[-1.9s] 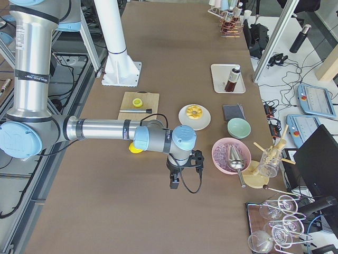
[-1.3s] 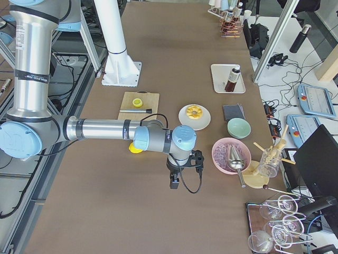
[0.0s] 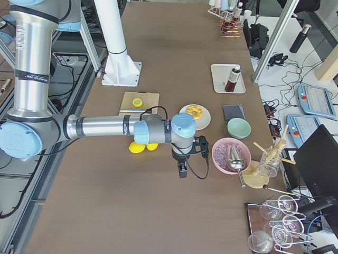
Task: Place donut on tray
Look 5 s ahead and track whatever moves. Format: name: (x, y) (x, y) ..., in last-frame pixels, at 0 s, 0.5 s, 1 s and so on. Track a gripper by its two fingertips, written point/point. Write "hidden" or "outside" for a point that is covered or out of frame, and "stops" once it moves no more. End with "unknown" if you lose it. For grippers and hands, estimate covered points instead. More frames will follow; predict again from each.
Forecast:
white round plate: (194, 117) (194, 117) (194, 117) (194, 117) (194, 117) (194, 117) (194, 117) (194, 117) (194, 108) (195, 93) (197, 72)
robot's left gripper: outside outside outside outside (201, 3)/(199, 6) (201, 5)/(200, 8) (201, 5)/(200, 8) (201, 5)/(200, 8) (201, 5)/(200, 8) (203, 5)/(202, 7) (204, 11)/(204, 12)
robot's right gripper: (179, 157)/(181, 175) (181, 154)/(185, 172) (186, 149)/(190, 166) (193, 133)/(196, 149) (194, 125)/(196, 139) (193, 120)/(193, 131) (192, 127)/(192, 135) (193, 128)/(192, 129) (193, 121)/(193, 122) (195, 105)/(195, 106) (197, 81)/(197, 81)

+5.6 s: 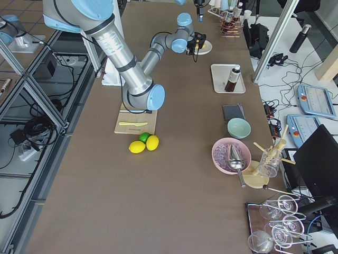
white round plate: (200, 47) (198, 43) (197, 39) (197, 38) (197, 38) (198, 38) (198, 37) (198, 37) (198, 37) (198, 38) (199, 41)
yellow donut: (199, 44) (197, 40) (196, 36) (196, 36) (197, 35) (197, 35) (197, 35) (197, 35) (198, 35) (198, 36) (199, 39)
robot's left gripper: (199, 21)/(201, 22) (197, 28)/(198, 29) (197, 29)/(197, 29) (196, 30)/(196, 30) (194, 31)/(194, 32) (194, 31)/(194, 32) (193, 31)/(194, 32) (193, 32)/(193, 32) (193, 32)/(193, 32) (193, 32)/(193, 32) (196, 36)/(196, 36)
robot's right gripper: (194, 54)/(193, 55) (191, 47)/(190, 48) (190, 45)/(190, 46) (190, 44)/(190, 45) (190, 44)/(190, 45) (191, 44)/(190, 45) (191, 44)/(191, 45) (191, 43)/(191, 44) (191, 43)/(191, 44) (192, 39)/(189, 46) (191, 34)/(186, 45)

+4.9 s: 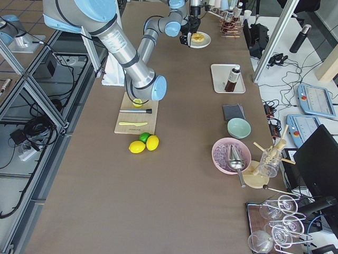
white round plate: (198, 40) (209, 49) (223, 55) (225, 62) (225, 68) (225, 74) stops
yellow donut: (198, 38) (208, 46) (222, 53) (224, 59) (224, 66) (224, 72) stops
robot's left gripper: (195, 35)/(195, 35) (206, 43)/(207, 43) (219, 49)/(219, 49) (225, 55)/(225, 55) (222, 62)/(222, 63) (220, 66)/(221, 67) (223, 55)/(226, 59) (214, 30)/(216, 35) (207, 3)/(207, 9) outside outside
robot's right gripper: (192, 34)/(187, 45) (191, 35)/(186, 45) (196, 47)/(193, 58) (204, 70)/(204, 81) (207, 104)/(211, 117) (207, 135)/(213, 150) (207, 144)/(214, 161) (205, 149)/(210, 166) (197, 158)/(201, 175) (191, 164)/(195, 182) (191, 164)/(194, 183)

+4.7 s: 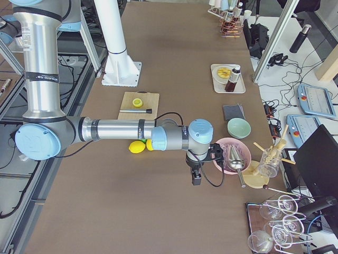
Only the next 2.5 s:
robot's right gripper: (191, 164)/(194, 182) (190, 165)/(194, 183) (189, 165)/(192, 184) (188, 166)/(191, 185) (186, 168)/(188, 186) (185, 168)/(187, 186)

